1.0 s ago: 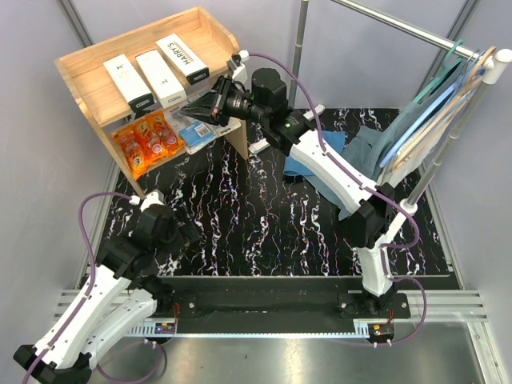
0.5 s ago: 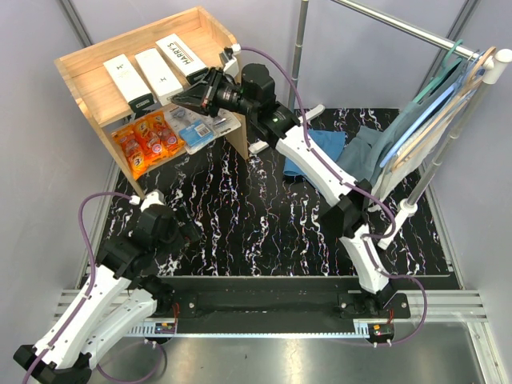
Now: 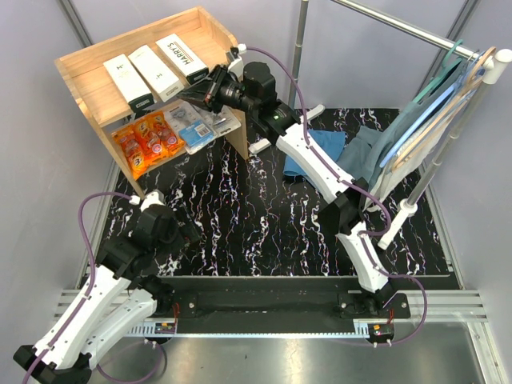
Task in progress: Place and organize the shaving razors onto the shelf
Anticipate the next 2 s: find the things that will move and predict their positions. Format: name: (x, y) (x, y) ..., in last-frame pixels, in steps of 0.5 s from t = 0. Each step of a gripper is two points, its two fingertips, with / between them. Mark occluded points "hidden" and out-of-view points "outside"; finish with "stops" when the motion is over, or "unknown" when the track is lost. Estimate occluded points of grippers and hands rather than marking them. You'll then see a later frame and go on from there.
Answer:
robot's left gripper: (174, 243)/(200, 231) (173, 236)/(200, 226) (175, 212)/(204, 206) (179, 182)/(210, 180) (181, 184)/(212, 183)
robot's right gripper: (178, 95)/(178, 95) (201, 126)/(201, 126) (255, 148)/(269, 153) (301, 171)/(325, 176) (309, 194)/(335, 199)

